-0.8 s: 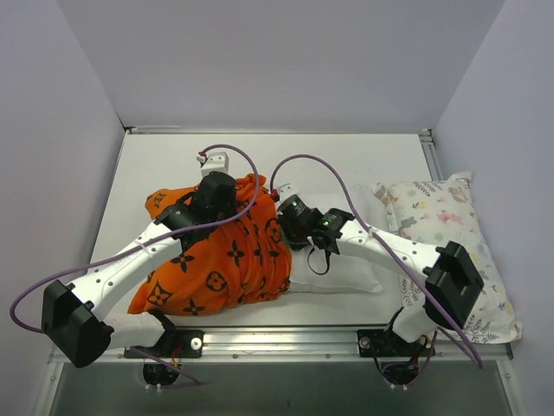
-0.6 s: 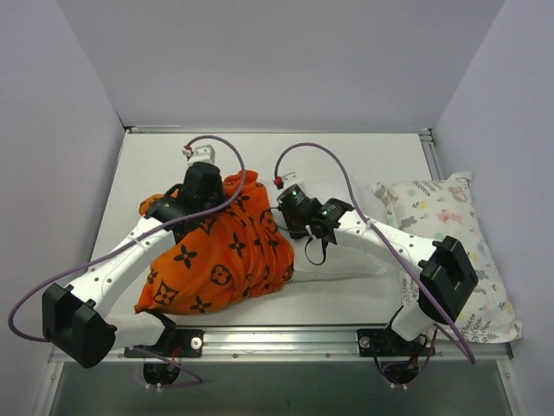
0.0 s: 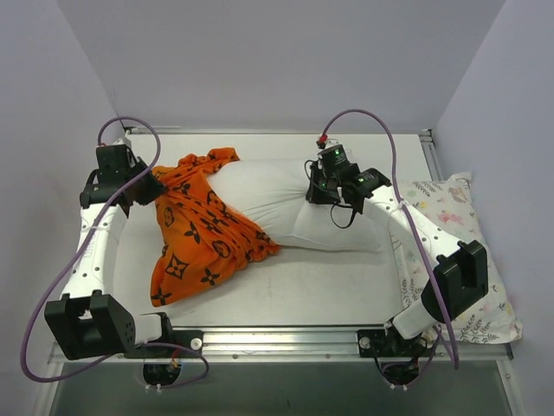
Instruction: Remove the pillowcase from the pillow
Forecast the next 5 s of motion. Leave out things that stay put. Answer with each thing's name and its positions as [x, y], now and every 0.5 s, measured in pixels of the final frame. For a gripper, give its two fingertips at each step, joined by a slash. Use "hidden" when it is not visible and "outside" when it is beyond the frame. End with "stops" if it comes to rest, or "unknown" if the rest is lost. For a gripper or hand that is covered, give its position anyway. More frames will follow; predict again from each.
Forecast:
orange patterned pillowcase: [204, 225] [221, 224] [216, 221] [213, 210] [221, 202] [220, 199] [204, 204] [188, 215] [174, 217] [176, 218] [173, 222]
white pillow: [289, 206] [299, 205] [299, 205] [301, 202] [304, 201] [301, 202] [298, 208] [308, 214] [313, 195] [318, 180] [291, 169]
robot's left gripper: [167, 189]/[167, 188] [195, 201]/[226, 198] [210, 232]/[210, 232] [133, 237]/[133, 237] [150, 214]/[175, 200] [196, 215]/[211, 213] [154, 210]/[154, 210] [129, 227]/[129, 227] [107, 202]/[107, 202] [138, 218]/[138, 218] [144, 224]/[163, 205]
robot's right gripper: [309, 197]/[310, 197] [319, 195]/[320, 195] [316, 195]/[317, 195] [325, 188]/[326, 188] [334, 185]/[335, 185] [326, 188]/[327, 188] [327, 185]/[328, 186] [346, 182]/[346, 183] [338, 156]/[339, 156] [328, 138]/[329, 138] [304, 117]/[305, 117]

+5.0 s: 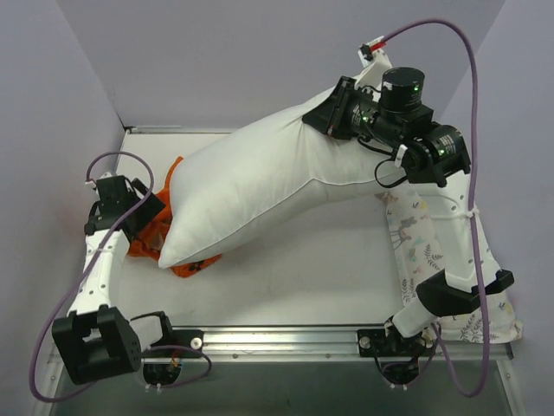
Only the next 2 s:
white pillow: [291, 169] [279, 154] [270, 204] stops
robot's left gripper: [144, 224]/[163, 205] [115, 202]/[135, 179] [163, 203]/[186, 190] [171, 211]/[197, 205] [169, 219]/[196, 217]
robot's right gripper: [303, 117]/[304, 117] [288, 113]/[289, 113] [308, 214]/[309, 214] [315, 209]/[344, 211] [338, 223]/[367, 225]

